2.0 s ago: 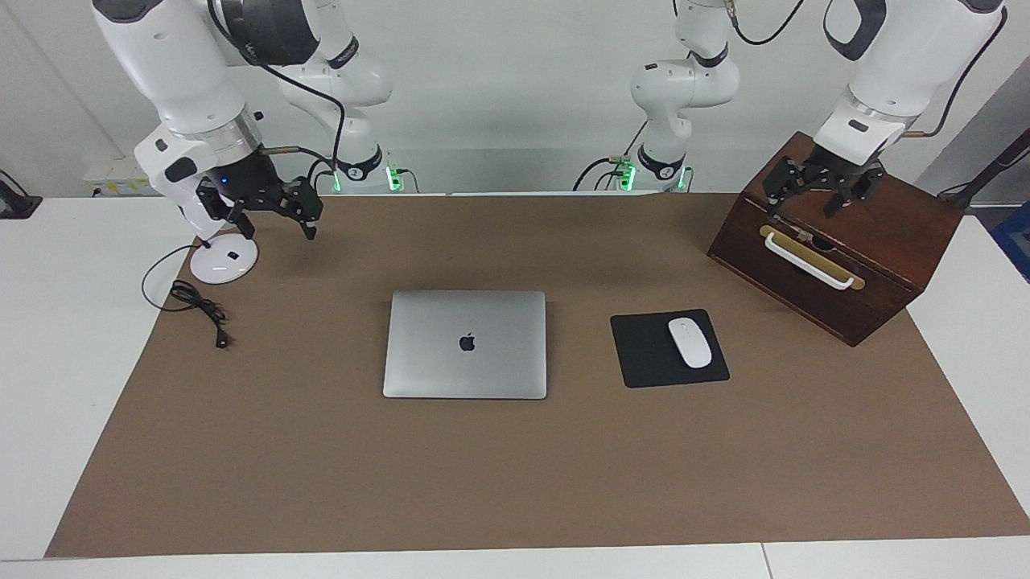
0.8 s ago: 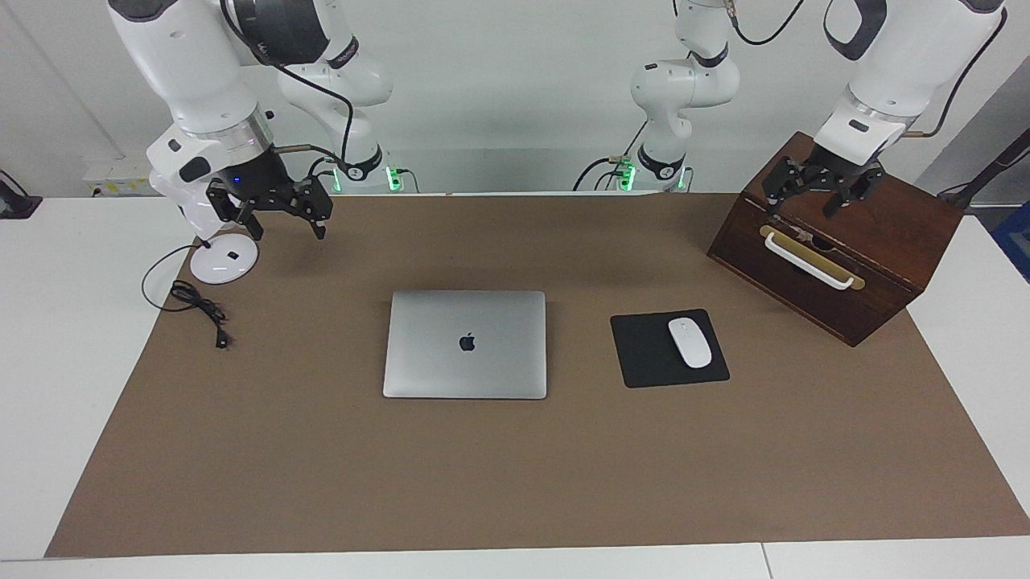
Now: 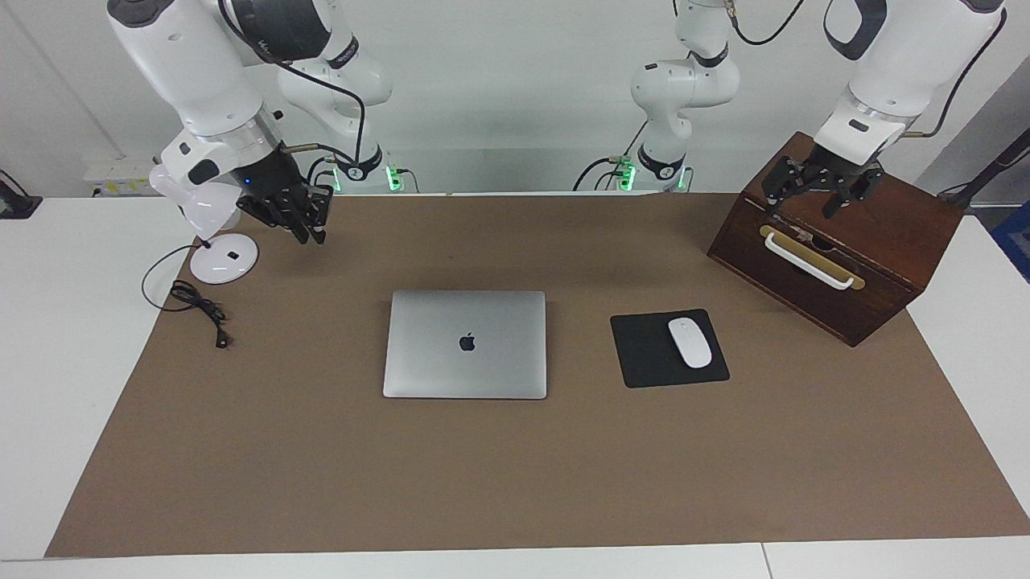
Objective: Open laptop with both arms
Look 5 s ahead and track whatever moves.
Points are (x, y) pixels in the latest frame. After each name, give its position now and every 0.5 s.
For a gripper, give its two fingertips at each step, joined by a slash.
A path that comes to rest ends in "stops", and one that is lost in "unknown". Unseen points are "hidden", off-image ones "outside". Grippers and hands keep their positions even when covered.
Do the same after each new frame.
robot's left gripper: (773, 211)/(826, 212) (782, 217)/(810, 218) (797, 225)/(798, 225) (782, 250)/(782, 250) (731, 277)/(731, 277) (670, 290)/(670, 291) (634, 301)/(634, 301) (583, 296)/(583, 296) (550, 291)/(551, 291) (537, 301)/(537, 301) (534, 307)/(535, 307)
robot's right gripper: (305, 239)/(322, 239) (329, 239)/(330, 239) (348, 237)/(348, 237) (358, 235)/(358, 235) (365, 240)/(365, 240) (366, 241)/(367, 241) (372, 240)/(372, 240) (373, 240)/(373, 240) (363, 239)/(383, 241) (373, 228)/(413, 241) (415, 238)/(443, 259)

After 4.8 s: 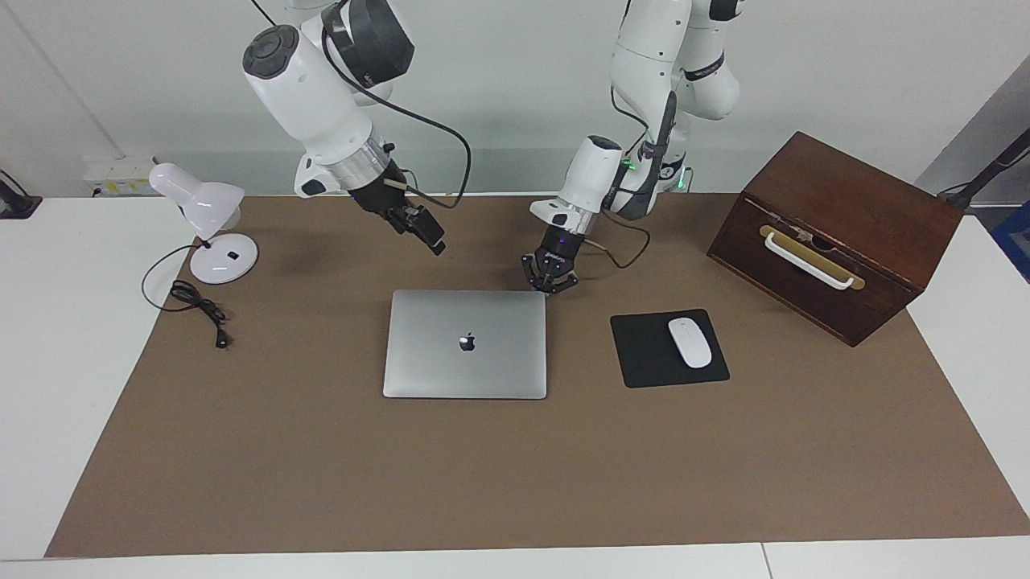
robot's right gripper: (404, 231)/(438, 250) (421, 245)/(443, 270) (431, 262)/(447, 285) (444, 275)/(456, 296) (451, 279)/(461, 301) (459, 280)/(468, 302) (462, 282)/(472, 304) (463, 285)/(473, 307) (459, 292)/(472, 312) (464, 295)/(477, 315) (468, 303)/(480, 322)

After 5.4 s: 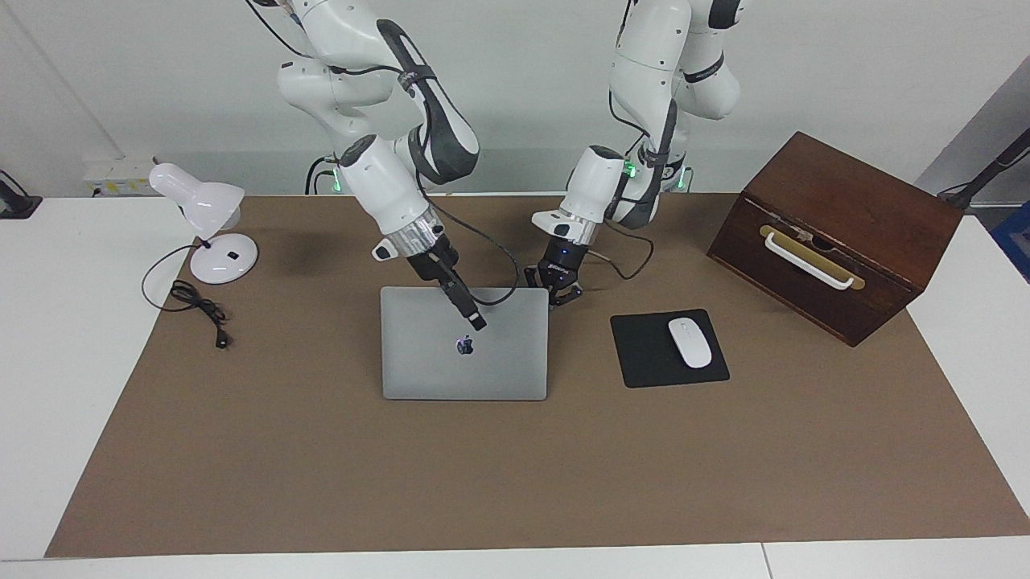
robot's left gripper: (538, 319)/(539, 319) (538, 320)/(539, 320) (539, 320)/(539, 320) (539, 320)/(539, 320) (539, 320)/(539, 320) (539, 320)/(539, 320) (538, 320)/(539, 320) (536, 324)/(536, 324) (543, 317)/(544, 317) (570, 297)/(571, 298) (642, 256)/(642, 256)
robot's right gripper: (469, 309)/(480, 327) (463, 323)/(474, 340) (459, 336)/(468, 352) (453, 339)/(464, 352) (445, 347)/(455, 360) (452, 334)/(465, 349) (427, 288)/(457, 302) (377, 266)/(423, 272) (323, 276)/(375, 274) (309, 245)/(361, 242) (309, 240)/(361, 237)

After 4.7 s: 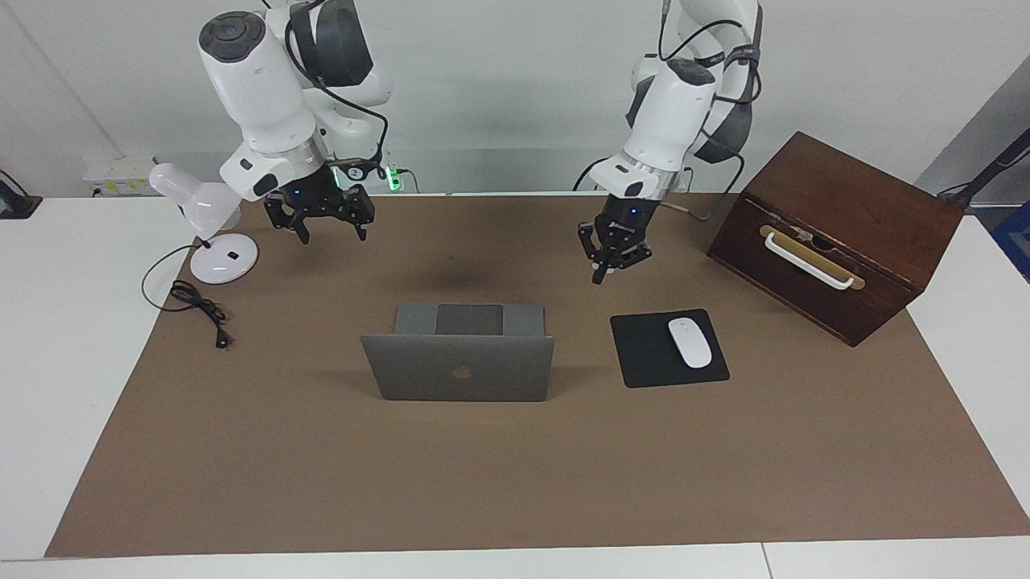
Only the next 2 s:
robot's left gripper: (597, 282)/(597, 282) (685, 239)/(685, 239) (747, 215)/(774, 220) (772, 202)/(824, 208) (793, 194)/(847, 197)

